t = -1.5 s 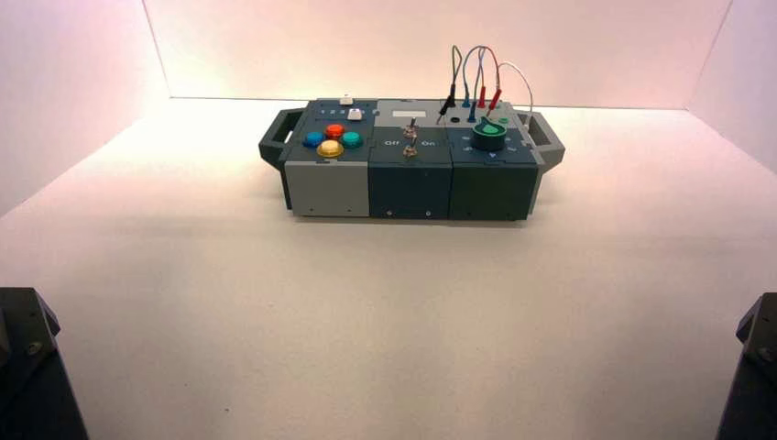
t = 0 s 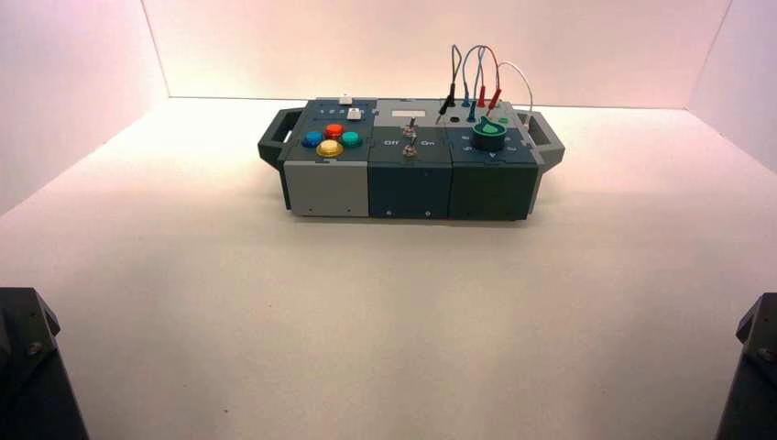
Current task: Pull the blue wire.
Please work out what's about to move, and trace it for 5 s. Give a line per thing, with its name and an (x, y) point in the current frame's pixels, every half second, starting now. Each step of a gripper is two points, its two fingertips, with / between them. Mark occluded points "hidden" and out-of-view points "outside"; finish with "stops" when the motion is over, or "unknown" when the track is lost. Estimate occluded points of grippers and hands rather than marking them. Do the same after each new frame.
robot's right gripper: outside outside (478, 46)/(541, 41) (460, 69)/(519, 62) (451, 87)/(505, 80) (452, 98)/(504, 89) (449, 109)/(499, 100) (462, 113)/(486, 108) (469, 111)/(478, 109) (473, 109)/(482, 107) (477, 94)/(487, 92)

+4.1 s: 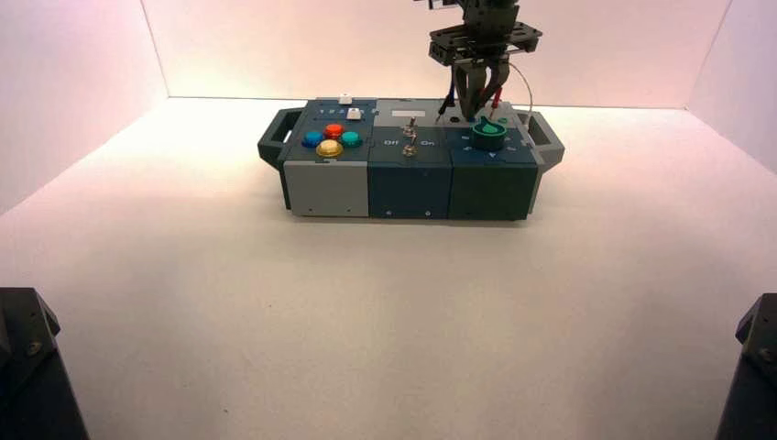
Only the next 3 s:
robot's right gripper: (470, 111)/(479, 108) (474, 108)/(483, 105) (480, 93)/(489, 90) (460, 91)/(503, 85) (471, 72)/(529, 63) (496, 66)/(555, 55) (504, 72)/(563, 58)

